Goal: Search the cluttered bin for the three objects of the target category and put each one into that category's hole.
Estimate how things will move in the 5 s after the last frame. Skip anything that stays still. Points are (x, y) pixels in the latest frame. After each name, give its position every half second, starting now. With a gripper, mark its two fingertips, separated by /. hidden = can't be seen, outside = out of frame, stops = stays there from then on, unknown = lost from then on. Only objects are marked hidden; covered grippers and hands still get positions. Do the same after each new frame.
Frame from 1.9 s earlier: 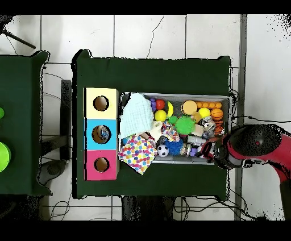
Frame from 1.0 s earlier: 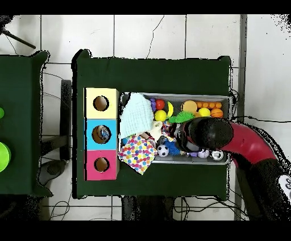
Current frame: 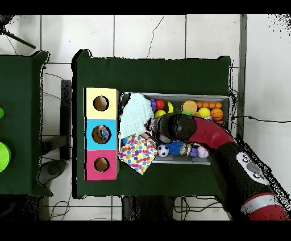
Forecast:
light blue and cream cloth: (139, 117) (139, 116) (139, 115) (139, 113) (140, 113) (144, 115) (155, 118) (172, 115) (178, 114) (181, 111) (187, 107)
green spiky ball: hidden hidden hidden (129, 122) (129, 122) (130, 121) (139, 124) (139, 122) stops
purple toy block: (152, 105) (152, 105) (153, 104) (153, 104) (155, 103) (157, 103) (159, 102) (161, 101) (161, 101) hidden hidden
red ball: (160, 104) (160, 104) (160, 104) (160, 104) (161, 104) (164, 104) (168, 105) hidden hidden hidden hidden
gripper: (149, 126)/(157, 128) (145, 122)/(153, 125) (140, 117)/(147, 120) (142, 116)/(147, 119) (145, 115)/(147, 116) (152, 118)/(154, 119) (177, 127)/(178, 128) (200, 117)/(202, 118) (207, 111)/(208, 111) (208, 107)/(210, 107) (217, 104)/(218, 104)

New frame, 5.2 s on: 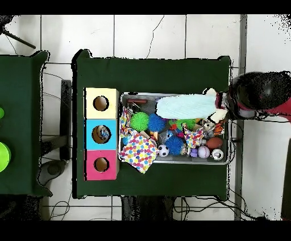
light blue and cream cloth: (191, 106) (210, 101) (226, 105) (230, 114) (221, 129) (206, 135) (198, 134) stops
gripper: (222, 104)/(223, 105) (236, 101)/(238, 101) (251, 103)/(252, 103) (255, 120)/(257, 120) (241, 135)/(243, 135) (222, 138)/(224, 138) (210, 140)/(221, 141) (209, 140)/(221, 141) (190, 135)/(201, 135) (168, 125)/(178, 124) (160, 123)/(170, 124)

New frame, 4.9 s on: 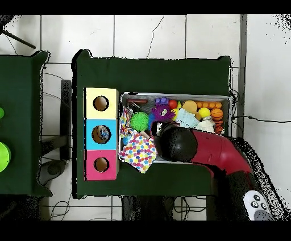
polka-dot cloth: (138, 148) (138, 148) (137, 148) (137, 144) (138, 141) (141, 140) (146, 142) (163, 150) (178, 139) (182, 126) (176, 125)
gripper: (162, 124)/(172, 124) (155, 124)/(164, 125) (144, 129)/(153, 132) (132, 133)/(140, 136) (129, 129)/(137, 132) (138, 133)/(138, 133) (145, 137)/(145, 137) (162, 146)/(162, 146) (184, 130)/(184, 130) (188, 117)/(188, 117) (182, 115)/(182, 115)

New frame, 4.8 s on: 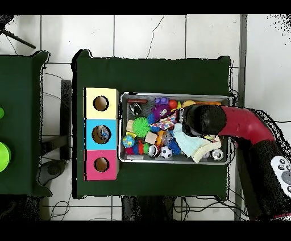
polka-dot cloth: (179, 124) (172, 127) (165, 125) (160, 124) (151, 122) (144, 124) (138, 128) (136, 130) (149, 141) (152, 162) (151, 162)
green spiky ball: (141, 127) (141, 127) (141, 128) (140, 129) hidden hidden hidden hidden (140, 132) stops
purple spiky ball: (162, 112) (161, 113) (155, 111) (151, 111) (147, 111) (144, 112) (142, 114) (141, 115) (139, 116) stops
purple toy block: (161, 101) (161, 101) (160, 102) (158, 102) (154, 101) (151, 100) stops
yellow ball: hidden hidden (171, 115) hidden (165, 114) stops
gripper: (185, 115)/(185, 115) (175, 114)/(175, 114) (160, 115)/(160, 115) (155, 117)/(155, 117) (140, 113)/(140, 113) (137, 116)/(137, 116) (127, 121)/(134, 124) (127, 121)/(134, 124) (137, 139)/(138, 140) (144, 162)/(144, 162) (148, 154)/(148, 154)

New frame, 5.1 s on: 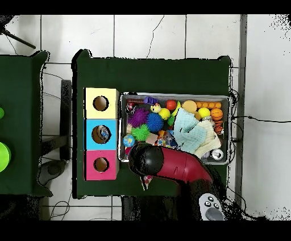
polka-dot cloth: (151, 161) (143, 147) (131, 142) (134, 144) (134, 146) stops
gripper: (148, 153)/(148, 153) (132, 140)/(132, 140) (119, 135)/(123, 137) (121, 135)/(128, 140) (126, 136)/(134, 142) (156, 149)/(164, 156) (174, 146)/(182, 153) (173, 148)/(180, 153) (166, 152)/(173, 156) (165, 149)/(172, 153) (166, 147)/(174, 151)

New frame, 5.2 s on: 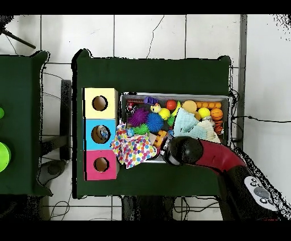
gripper: (167, 146)/(174, 150) (168, 139)/(176, 143) (169, 133)/(177, 137) (169, 128)/(177, 132) (172, 128)/(172, 128) (170, 129)/(170, 129) (172, 127)/(173, 128) (171, 123)/(179, 126) (169, 128)/(177, 131) (162, 139)/(170, 142) (163, 142)/(171, 145)

